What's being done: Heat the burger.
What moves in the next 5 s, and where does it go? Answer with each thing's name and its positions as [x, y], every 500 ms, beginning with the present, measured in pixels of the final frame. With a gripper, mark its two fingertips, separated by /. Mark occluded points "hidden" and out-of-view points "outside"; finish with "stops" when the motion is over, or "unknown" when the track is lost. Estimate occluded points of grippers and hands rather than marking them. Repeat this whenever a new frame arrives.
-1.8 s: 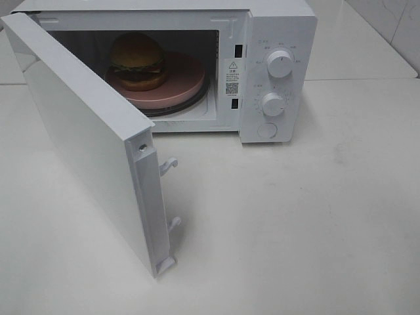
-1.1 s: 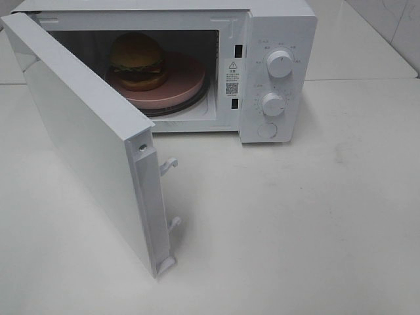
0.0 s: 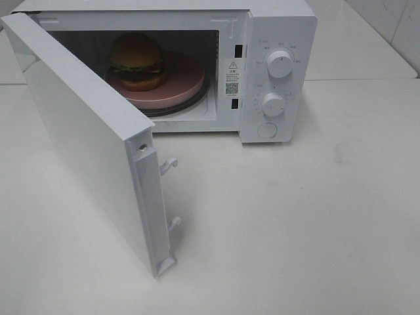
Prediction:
white microwave door: [91, 136] [91, 136] [91, 136] [91, 136] [91, 136] [91, 136] [91, 136] [91, 136] [91, 136] [91, 136] [99, 129]

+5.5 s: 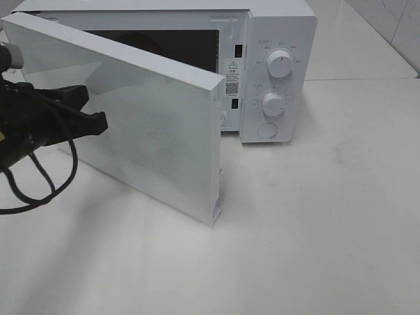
white microwave door: [121, 111] [129, 91] [132, 81] stops
left gripper: [83, 90]/[87, 96] [129, 77]/[133, 81] [171, 69]/[176, 71] [200, 65]/[205, 67] [201, 69]/[206, 72] [178, 91]/[182, 95] [150, 126]/[151, 133] [123, 161]/[119, 171] outside outside outside

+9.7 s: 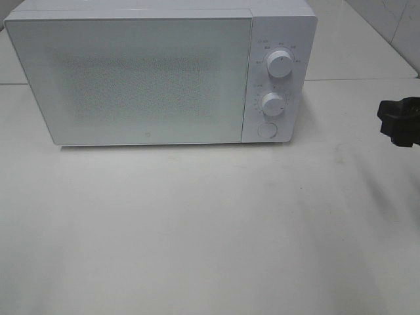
right gripper: [381, 109]/[410, 101] [352, 121]/[393, 114] [324, 132]/[376, 126] [297, 130]/[354, 125] [270, 117]/[329, 116] [253, 108]/[314, 107] [247, 106]/[305, 105] [251, 104]/[301, 104] [255, 101]/[295, 102] [261, 103]/[285, 104] [261, 102]/[285, 104]

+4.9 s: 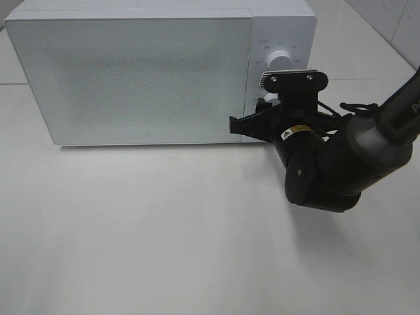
right gripper: [261, 103]/[285, 104] [262, 100]/[284, 107] [265, 97]/[281, 111] [268, 95]/[277, 113] [272, 94]/[273, 115] [275, 94]/[272, 118] [278, 94]/[273, 123] [280, 94]/[275, 129] [280, 98]/[278, 136] [275, 105]/[283, 146] [262, 112]/[259, 138]

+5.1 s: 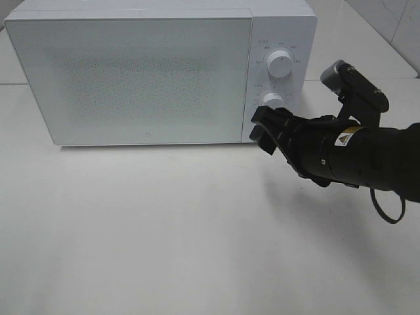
right gripper: [259, 114]/[253, 136] [266, 123]/[253, 156] [310, 143]/[307, 172] [362, 172]/[371, 192] outside outside outside outside outside outside outside

